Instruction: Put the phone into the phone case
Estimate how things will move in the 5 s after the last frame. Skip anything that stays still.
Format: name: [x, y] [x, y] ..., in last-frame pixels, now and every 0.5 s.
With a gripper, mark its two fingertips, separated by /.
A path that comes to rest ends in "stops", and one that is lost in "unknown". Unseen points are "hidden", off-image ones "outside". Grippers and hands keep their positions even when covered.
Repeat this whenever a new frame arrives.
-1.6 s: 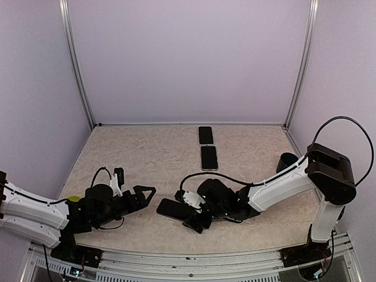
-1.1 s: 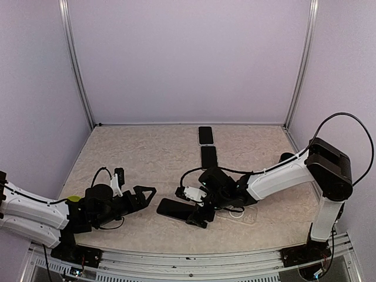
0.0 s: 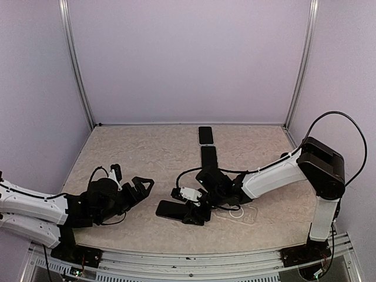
black phone: [178, 211] [179, 211] [181, 211] [181, 209] [179, 206] [179, 207] [179, 205] [178, 203] [179, 201] [183, 199] [190, 196]
robot's left gripper: [138, 193]/[152, 182] [124, 204]/[137, 191] [134, 199]/[147, 190] [147, 203]/[160, 198] [163, 204]/[173, 202] [170, 205]/[176, 204] [173, 205]/[175, 204] [175, 204]/[175, 204] [173, 200]/[173, 200] [174, 202]/[175, 202] [187, 194]/[188, 194]
robot's right gripper: [183, 222]/[187, 207] [183, 223]/[187, 207] [187, 226]/[190, 210] [187, 220]/[191, 202] [183, 220]/[188, 200] [183, 222]/[187, 201] [184, 220]/[189, 200] [186, 219]/[190, 199] [193, 201]/[208, 174] [215, 172]/[239, 162] [242, 178]/[263, 183]

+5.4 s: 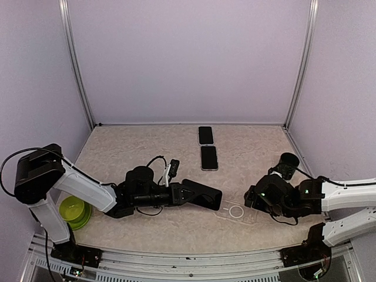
black phone: [200, 194] [205, 195] [203, 197] [199, 194] [201, 195] [203, 196] [205, 198] [206, 199] [208, 199] [210, 201] [212, 202]
clear phone case: [236, 211] [236, 211] [234, 211] [227, 211] [222, 210] [217, 210] [216, 210] stops
robot's left gripper: [197, 194]/[198, 193] [201, 194]/[202, 194] [201, 197]/[202, 196] [194, 192]/[195, 192] [190, 193]/[191, 192] [199, 195]/[200, 194] [202, 197]/[203, 197] [204, 198]/[205, 197] [204, 198]/[205, 197] [206, 201]/[207, 200] [209, 202]/[210, 201]
robot's right gripper: [246, 194]/[266, 202] [249, 204]/[267, 213] [241, 206]/[259, 215] [229, 203]/[247, 210] [221, 200]/[238, 207] [224, 197]/[240, 206] [224, 202]/[240, 210] [220, 201]/[236, 209] stops

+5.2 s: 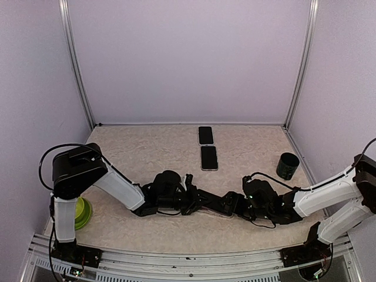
robot's right gripper: [218, 201]/[235, 208] [217, 201]/[235, 207] [215, 200]/[233, 205] [224, 190]/[239, 198] [228, 193]/[243, 201] [217, 201]/[229, 207] [217, 198]/[222, 201] [219, 196]/[223, 200] [219, 195]/[222, 198] [218, 194]/[219, 196] [218, 194]/[218, 195]

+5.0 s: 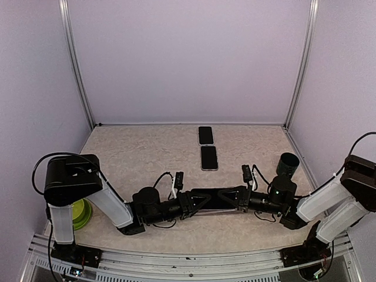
black phone: [214, 199] [217, 199] [219, 201] [219, 207] [220, 212] [221, 214] [223, 206] [223, 202] stops
clear phone case: [215, 204] [217, 202] [219, 203] [219, 207] [220, 212] [221, 213] [223, 206] [223, 202] stops
robot's left gripper: [207, 200]/[210, 197] [197, 195]/[201, 190] [189, 193]/[196, 190] [196, 201]/[201, 202] [201, 208]/[202, 209] [202, 209]/[202, 210] [200, 200]/[203, 202] [195, 199]/[200, 200] [203, 207]/[205, 208] [205, 209]/[205, 209] [199, 202]/[202, 205]
robot's right gripper: [218, 194]/[218, 195] [221, 193]/[221, 193] [222, 195]/[222, 195] [221, 204]/[221, 204] [224, 206]/[223, 205] [224, 207]/[224, 206] [225, 200]/[225, 199] [230, 192]/[230, 191] [229, 188]/[229, 187] [228, 191]/[228, 190] [227, 194]/[227, 193]

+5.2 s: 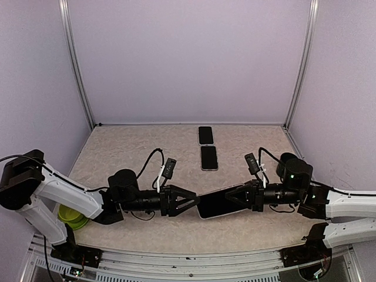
black phone: [223, 202] [219, 214] [216, 216] [211, 214] [205, 202] [202, 183] [207, 179] [207, 183] stops
clear phone case: [223, 202] [219, 214] [216, 216] [211, 214] [205, 202] [202, 183] [207, 179] [207, 183] stops
robot's left gripper: [196, 196]/[199, 200] [202, 197]/[206, 208] [207, 209]/[210, 218] [210, 218]/[211, 220] [197, 201]/[198, 202] [197, 183]/[198, 183] [203, 181]/[205, 180] [205, 186]/[206, 184] [207, 183]/[208, 182] [207, 187]/[211, 183] [205, 188]/[212, 180]
robot's right gripper: [226, 195]/[226, 194] [222, 207]/[222, 206] [220, 211]/[219, 210] [218, 212]/[217, 211] [222, 194]/[227, 184] [225, 183]/[236, 180] [232, 178]/[245, 178] [234, 177]/[247, 178] stops

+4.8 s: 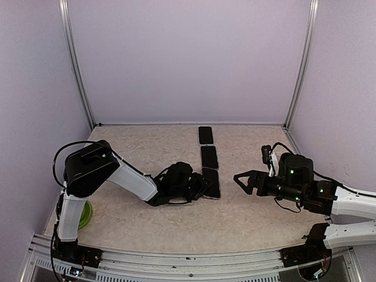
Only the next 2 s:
robot's left gripper: [207, 189]/[212, 183] [200, 186]/[210, 177] [199, 189]/[210, 179] [182, 174]/[201, 163] [138, 160]/[162, 156]
robot's right gripper: [235, 177]/[249, 178] [235, 177]/[249, 179] [234, 178]/[249, 179] [238, 179]/[257, 180] [251, 171]/[274, 169]

